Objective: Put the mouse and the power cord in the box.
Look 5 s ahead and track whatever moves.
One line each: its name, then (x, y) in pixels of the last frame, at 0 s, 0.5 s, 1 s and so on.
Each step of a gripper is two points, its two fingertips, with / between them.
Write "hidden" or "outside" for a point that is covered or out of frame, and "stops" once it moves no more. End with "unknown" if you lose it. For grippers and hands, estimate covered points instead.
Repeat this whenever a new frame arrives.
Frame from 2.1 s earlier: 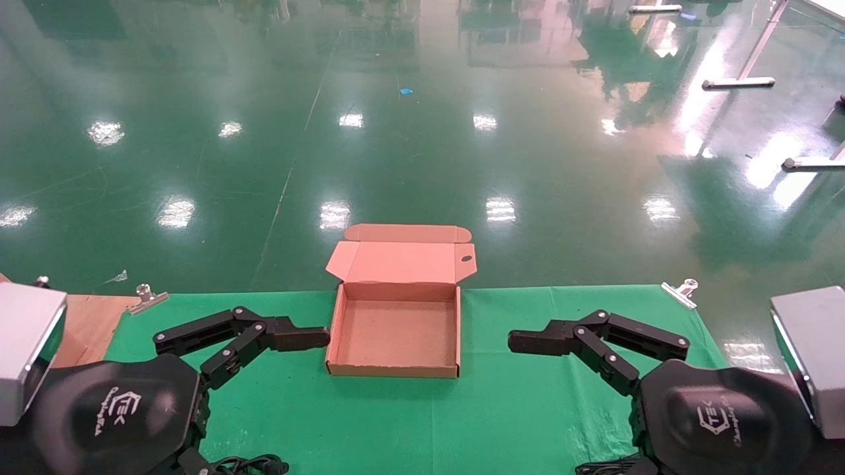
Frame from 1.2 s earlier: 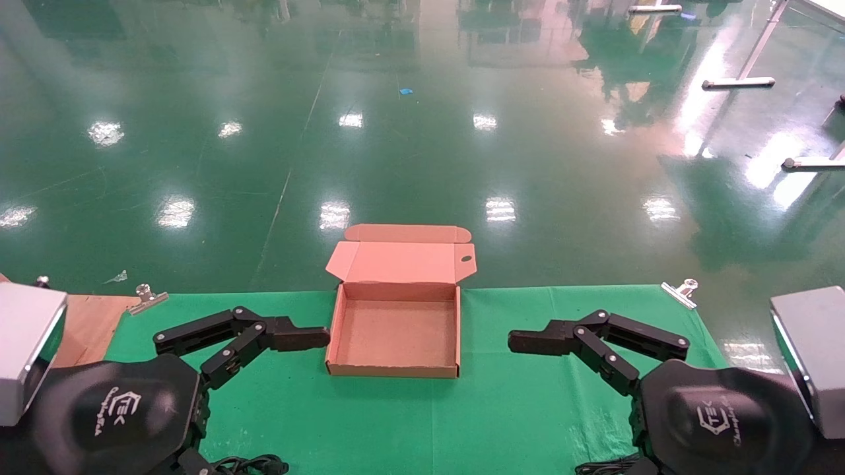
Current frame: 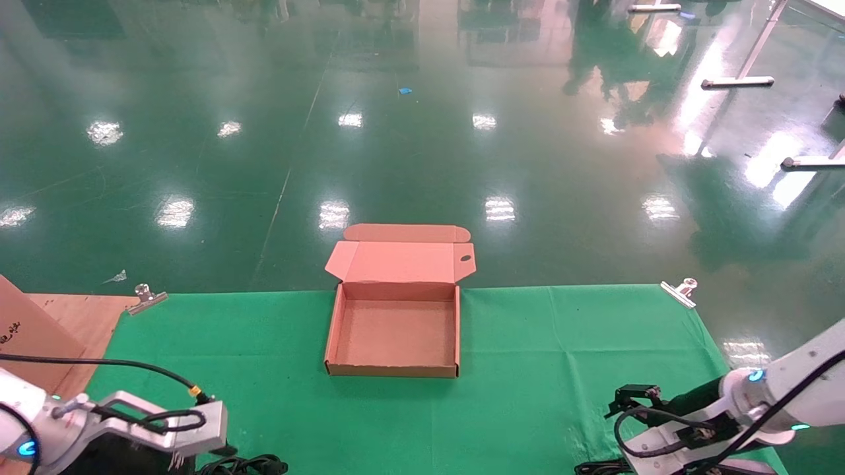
black coiled power cord: (238, 470) (238, 470) (238, 470) (238, 470) (238, 472) (250, 470) (267, 464) (310, 363) (354, 252) (364, 258) (382, 280)
black wired mouse: (738, 474) (738, 474) (738, 474) (738, 474) (736, 474) (717, 464) (687, 448) (547, 350) (497, 308) (479, 320) (489, 324)
robot's left gripper: outside/(253, 458) outside/(240, 439) outside/(239, 444) outside/(237, 452) outside/(237, 467) outside outside/(263, 466) (307, 397)/(309, 381) (351, 280)/(352, 266) (361, 278)/(362, 264) (392, 292)/(392, 279)
robot's right gripper: (630, 468)/(601, 413) (627, 465)/(597, 415) (622, 473)/(593, 422) (626, 474)/(599, 426) (623, 472)/(605, 439) (616, 463)/(610, 451) (603, 414)/(600, 409) (553, 320)/(551, 315) (484, 262)/(482, 257) (473, 263)/(470, 258) (489, 272)/(487, 267)

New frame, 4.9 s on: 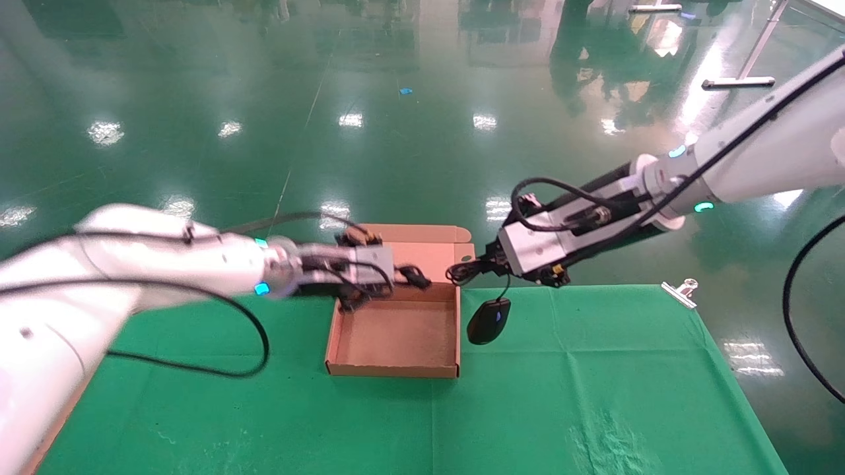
black coiled power cord: (380, 276) (388, 298) (417, 335) (423, 341) stops
black wired mouse: (488, 321) (493, 338) (492, 348) (466, 332) (419, 310) (422, 311) stops
robot's left gripper: (383, 286)/(383, 274) (413, 319)/(412, 307) (411, 326)/(411, 308) (371, 295)/(367, 264) (321, 311)/(316, 264) (306, 318)/(300, 268) (305, 319)/(299, 269) (315, 319)/(306, 268) (340, 321)/(324, 266) (349, 331)/(329, 269) (341, 374)/(325, 293)
robot's right gripper: (485, 268)/(483, 262) (500, 291)/(497, 285) (488, 298)/(486, 293) (446, 267)/(443, 262) (389, 250)/(387, 245) (384, 286)/(382, 282) (392, 296)/(389, 290) (393, 313)/(387, 294) (390, 359)/(392, 314) (403, 378)/(418, 314) (448, 395)/(466, 315)

